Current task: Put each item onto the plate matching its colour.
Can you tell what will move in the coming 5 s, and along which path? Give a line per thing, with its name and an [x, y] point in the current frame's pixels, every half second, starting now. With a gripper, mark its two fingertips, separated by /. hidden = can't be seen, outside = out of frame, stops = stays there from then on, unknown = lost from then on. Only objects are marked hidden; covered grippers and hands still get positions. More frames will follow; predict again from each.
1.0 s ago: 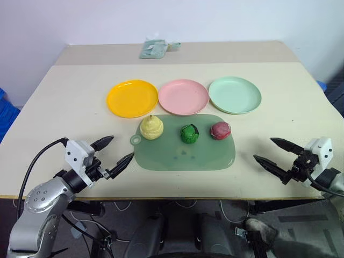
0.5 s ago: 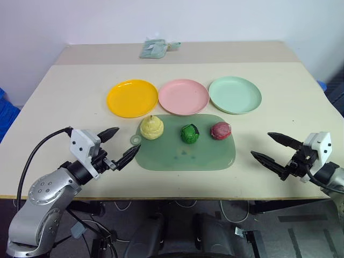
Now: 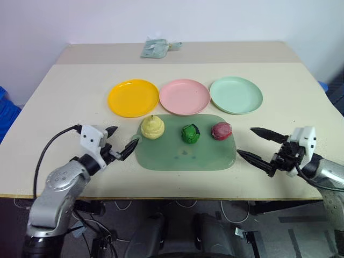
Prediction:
yellow pear: [152, 127] [155, 122] [158, 120] [158, 113] [131, 95] [147, 99] [135, 101] [135, 101] [135, 101] [135, 101] [128, 103]
small green cabbage: [190, 134] [190, 134] [193, 133] [193, 133] [193, 133] [193, 133] [185, 133] [188, 133] [187, 131] [224, 70] [226, 98]
dark red round vegetable: [220, 131] [222, 131] [225, 131] [225, 131] [225, 131] [225, 131] [216, 130] [218, 130] [220, 128] [219, 128] [214, 127]
left gripper: [118, 126]/[139, 138] [134, 119]/[154, 129] [146, 111]/[166, 122] [149, 106]/[167, 111] [123, 87]/[137, 83] [160, 104]/[177, 111] [133, 145]/[143, 168] [123, 156]/[131, 187] [123, 152]/[134, 181] [122, 147]/[137, 175] [124, 148]/[140, 175]
right gripper: [250, 128]/[236, 150] [230, 122]/[219, 147] [230, 121]/[218, 146] [230, 120]/[218, 145] [226, 112]/[213, 137] [227, 115]/[214, 138] [199, 119]/[189, 141] [192, 122]/[180, 140] [189, 123]/[179, 134] [225, 62]/[213, 71] [229, 82]/[216, 91]

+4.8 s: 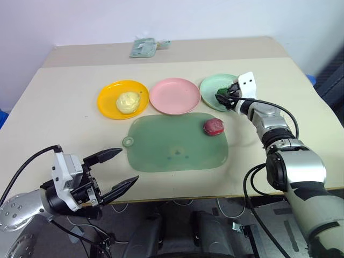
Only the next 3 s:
dark red round vegetable: [213, 127] [215, 127] [213, 127] [214, 127] [194, 104] [179, 88] [184, 87]
left gripper: [123, 149]/[139, 176] [125, 147]/[141, 175] [131, 144]/[144, 173] [132, 146]/[145, 174] [131, 145]/[145, 173] [123, 142]/[140, 167] [106, 136]/[128, 153]
right gripper: [226, 88]/[215, 95] [234, 74]/[217, 86] [224, 104]/[212, 117] [219, 120]/[207, 132] [196, 99]/[183, 109] [193, 90]/[180, 102] [226, 108]/[211, 123]

